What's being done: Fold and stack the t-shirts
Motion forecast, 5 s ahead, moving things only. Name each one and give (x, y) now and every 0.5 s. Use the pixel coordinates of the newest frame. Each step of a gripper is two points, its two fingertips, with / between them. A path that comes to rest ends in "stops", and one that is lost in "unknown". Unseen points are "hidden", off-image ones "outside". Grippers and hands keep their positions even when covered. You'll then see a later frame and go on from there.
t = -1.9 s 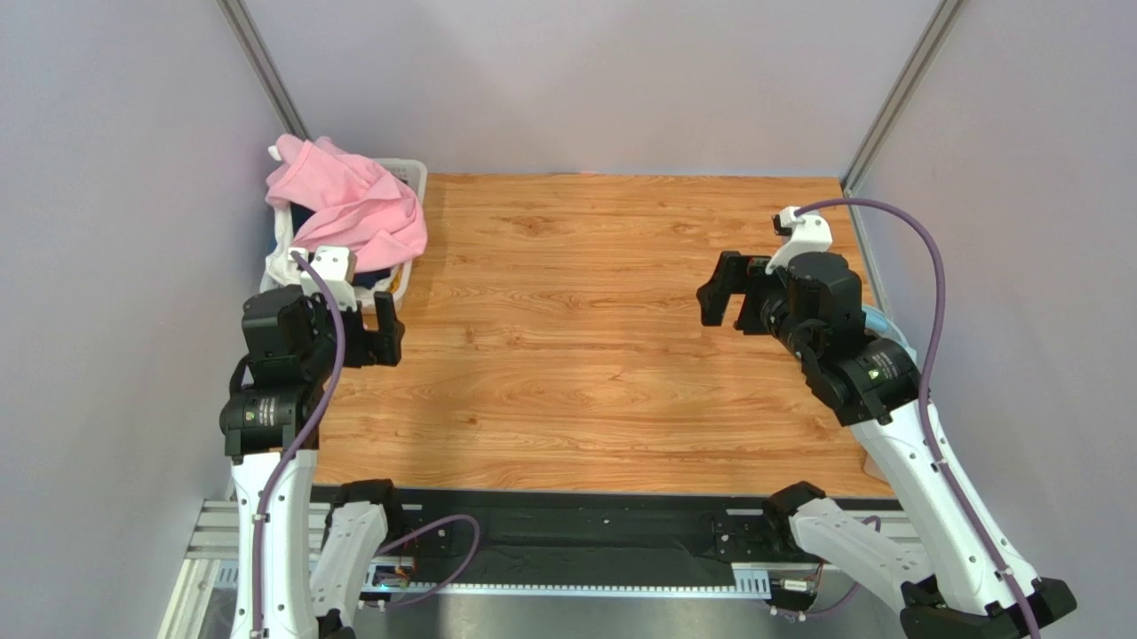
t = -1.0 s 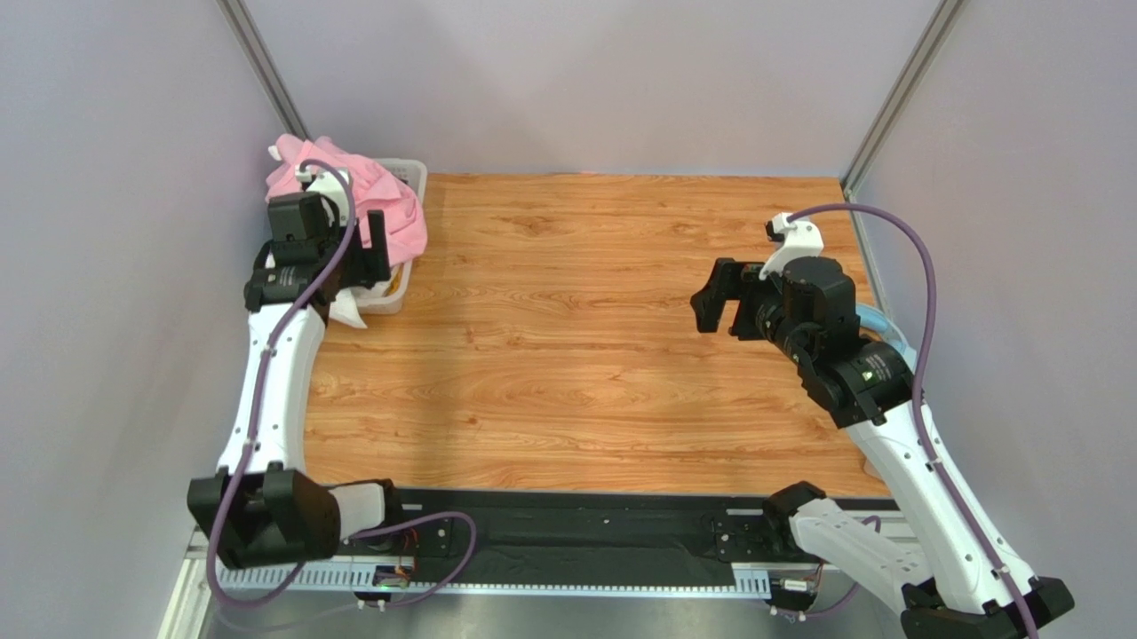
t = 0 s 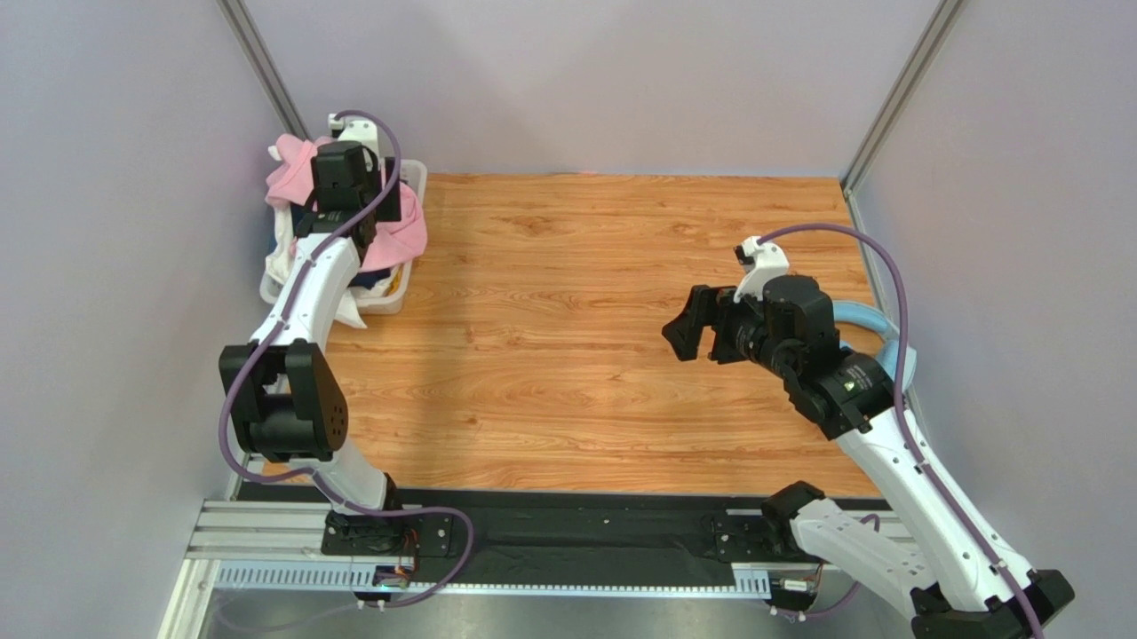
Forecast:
pink t-shirt: (352, 202) (352, 202) (353, 203) (371, 211) (403, 258) (493, 374) (554, 444) (554, 435) (554, 435) (555, 431) (566, 405)
robot's left gripper: (339, 201)/(384, 200) (334, 199)/(375, 195) (365, 211)/(365, 211) (394, 165)/(394, 165) (491, 245)/(491, 245) (590, 365)/(590, 365) (517, 303)/(539, 355) (414, 323)/(450, 332) (396, 317)/(433, 322) (389, 313)/(427, 318) (380, 290)/(420, 297)
robot's right gripper: (664, 331)/(711, 326) (664, 335)/(710, 329) (669, 336)/(715, 329) (675, 337)/(717, 330) (680, 342)/(720, 335) (672, 343)/(710, 337) (657, 337)/(700, 331) (554, 357)/(582, 346) (494, 366)/(515, 356) (487, 358)/(509, 351) (536, 311)/(554, 313)

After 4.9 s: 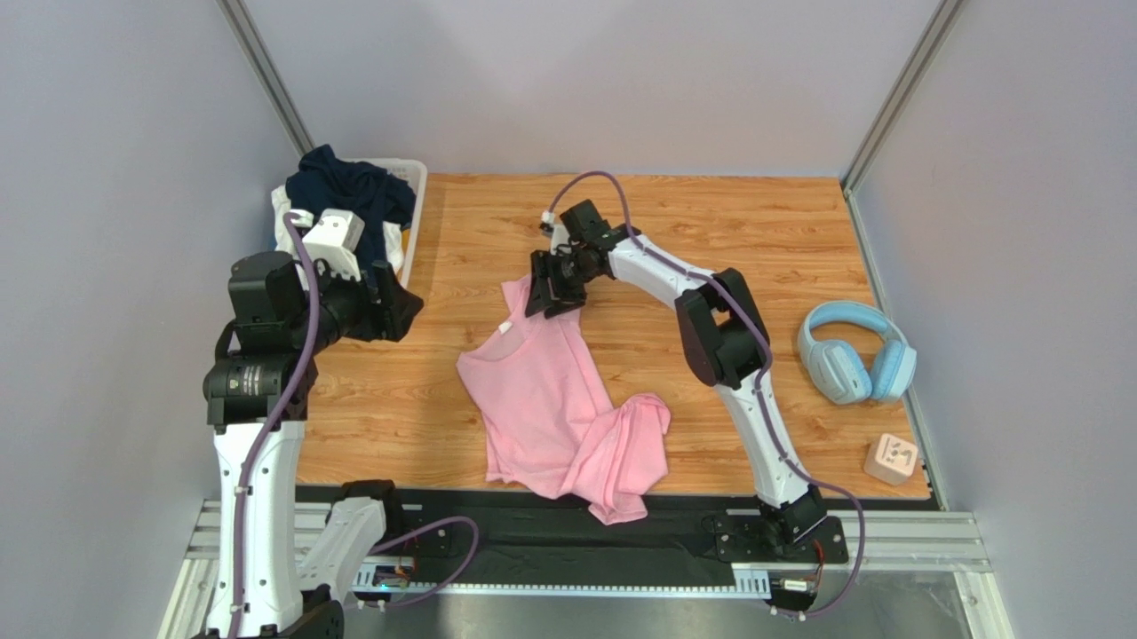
pink t-shirt: (560, 406) (619, 398) (629, 401) (629, 401) (629, 401) (629, 402) (629, 404) (631, 402) (640, 414) stops
robot's left gripper: (381, 292)/(421, 299) (399, 269)/(434, 276) (482, 313)/(504, 323) (507, 368)/(526, 383) (597, 397)/(606, 421) (610, 422)/(619, 444) (595, 454)/(601, 471) (541, 399)/(549, 414) (536, 372)/(544, 385) (561, 465)/(564, 477) (562, 488)/(565, 498)
robot's right gripper: (530, 315)/(549, 316) (658, 321)/(676, 325) (646, 273)/(676, 276) (596, 304)/(617, 305) (636, 294)/(661, 293) (653, 331)/(672, 334) (658, 329)/(675, 332) (668, 330)/(681, 334) (690, 354)/(706, 358) (672, 322)/(688, 327) (659, 345)/(674, 350)

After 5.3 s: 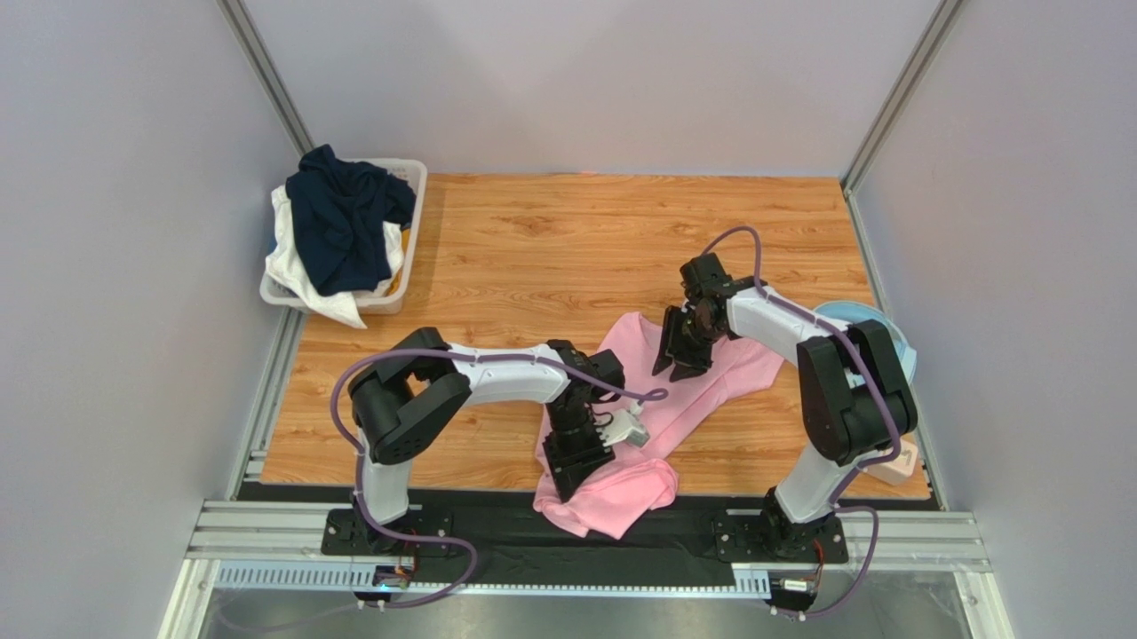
pink t-shirt: (640, 417) (640, 383) (636, 378) (636, 378) (636, 378) (636, 378) (636, 378) (631, 347) (597, 314) (597, 347) (628, 386)
robot's left gripper: (563, 490)/(566, 500) (527, 385)/(534, 392) (510, 347)/(518, 354) (498, 407)/(506, 413) (504, 413)/(516, 421) (509, 408)/(526, 418) (518, 410)/(524, 413) (522, 379)/(522, 379) (465, 257)/(465, 257) (416, 305)/(416, 305) (452, 389)/(452, 389)
robot's right gripper: (655, 372)/(671, 378) (656, 372)/(671, 377) (651, 292)/(672, 298) (664, 298)/(683, 304) (682, 293)/(701, 300) (668, 290)/(683, 297) (669, 298)/(675, 300) (672, 293)/(672, 293) (714, 199)/(714, 199) (757, 241)/(758, 241) (741, 275)/(742, 275)

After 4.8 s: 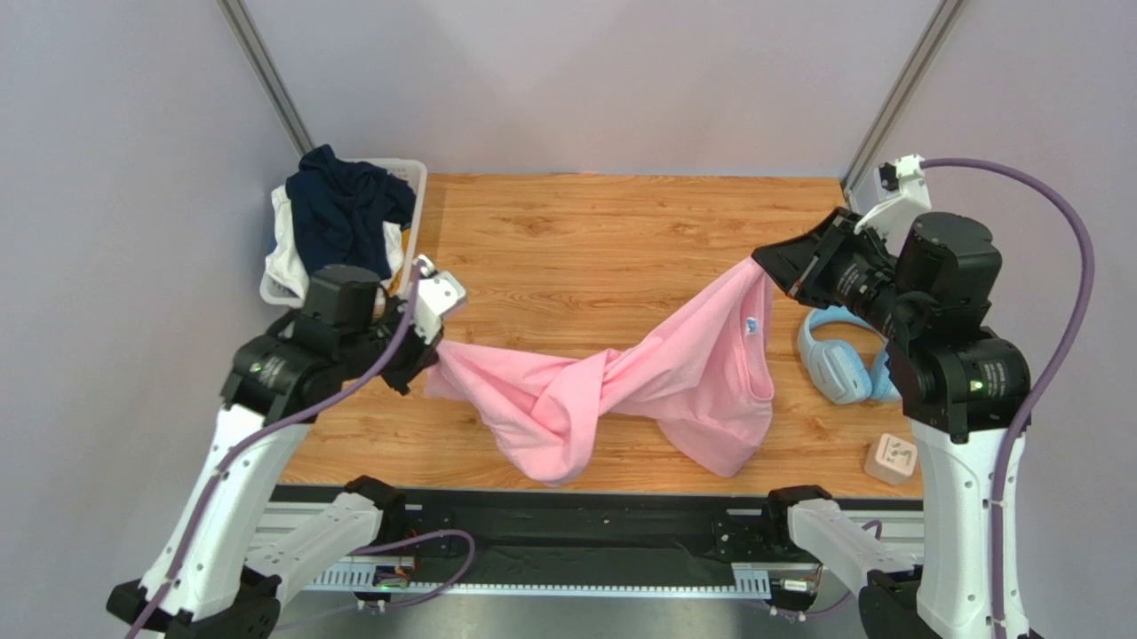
pink t-shirt: (636, 383) (618, 389) (618, 387) (618, 387) (618, 387) (618, 386) (620, 380) (621, 370) (609, 345) (598, 367) (604, 436)
robot's left gripper: (439, 358)/(439, 358) (457, 348)/(465, 355) (480, 315)/(505, 343) (537, 418)/(542, 451) (568, 454)/(568, 484) (573, 455)/(574, 484) (576, 438)/(578, 443) (558, 411)/(558, 411) (468, 289)/(468, 289) (360, 284)/(360, 284) (409, 318)/(409, 318)
robot's right gripper: (759, 252)/(760, 252) (725, 293)/(725, 293) (704, 283)/(705, 283) (696, 291)/(696, 291) (698, 286)/(699, 286) (698, 286)/(699, 286) (697, 286)/(697, 286) (697, 281)/(698, 281) (737, 261)/(737, 261) (817, 302)/(817, 302) (773, 301)/(773, 301)

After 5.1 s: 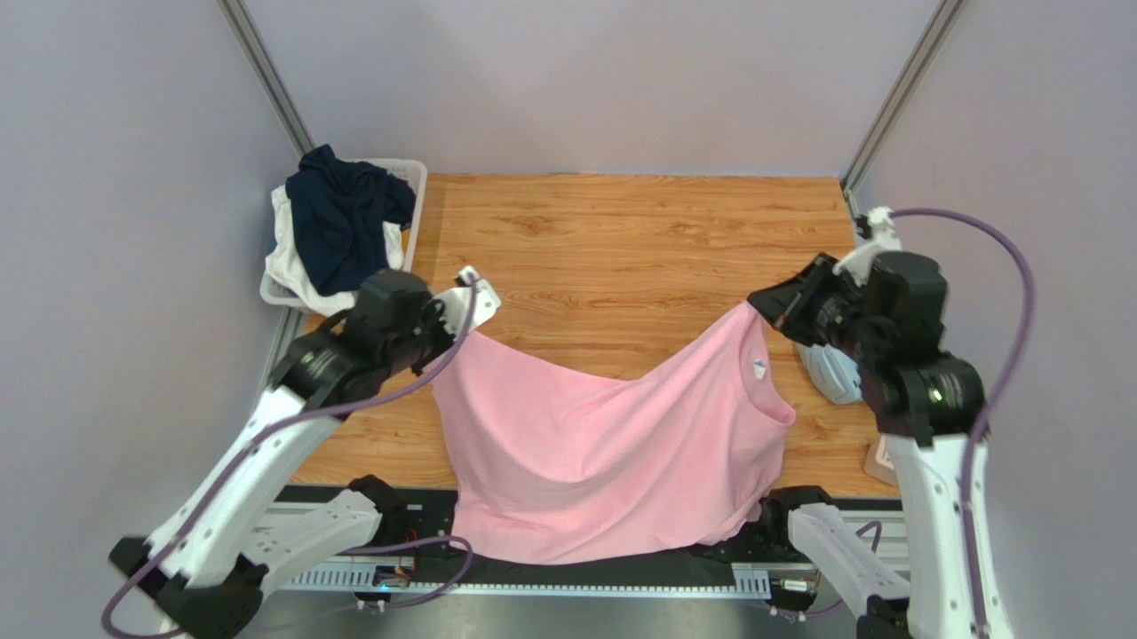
pink t-shirt: (606, 449) (595, 365) (600, 383) stops
robot's left gripper: (435, 328)/(435, 328) (444, 267)/(444, 267) (455, 284)/(455, 284) (458, 284)/(458, 284) stops
robot's right gripper: (755, 297)/(755, 297) (736, 306)/(738, 308) (701, 287)/(727, 303) (682, 268)/(701, 279) (684, 271)/(703, 281) (686, 272)/(697, 278) (679, 277)/(684, 280) (677, 270)/(689, 276) (690, 269)/(704, 274) (695, 265)/(708, 269) (680, 269)/(694, 270)

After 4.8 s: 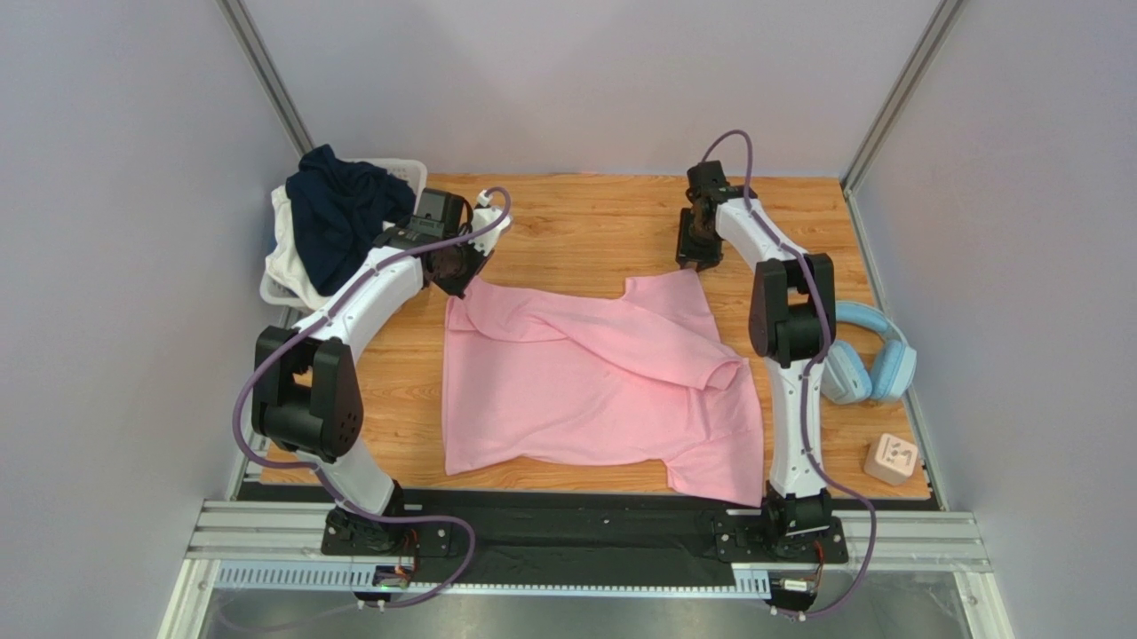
pink t-shirt: (600, 383) (600, 383) (602, 379) (601, 352) (592, 345) (637, 343) (607, 372) (594, 342) (587, 327) (586, 325) (586, 335)
robot's left gripper: (466, 286)/(466, 286) (465, 286)/(465, 286) (465, 286)/(465, 286) (449, 260)/(449, 260) (415, 236)/(415, 236) (305, 255)/(305, 255) (391, 248)/(391, 248) (455, 234)/(455, 234) (451, 217)/(451, 217) (439, 223)/(439, 223) (429, 243)/(429, 243)
robot's right gripper: (685, 268)/(699, 270) (684, 270)/(692, 271) (687, 274)/(687, 274) (704, 203)/(704, 203) (736, 192)/(736, 192) (887, 233)/(887, 233) (762, 161)/(762, 161) (711, 197)/(711, 197) (713, 173)/(713, 173) (713, 188)/(713, 188) (726, 209)/(726, 209)

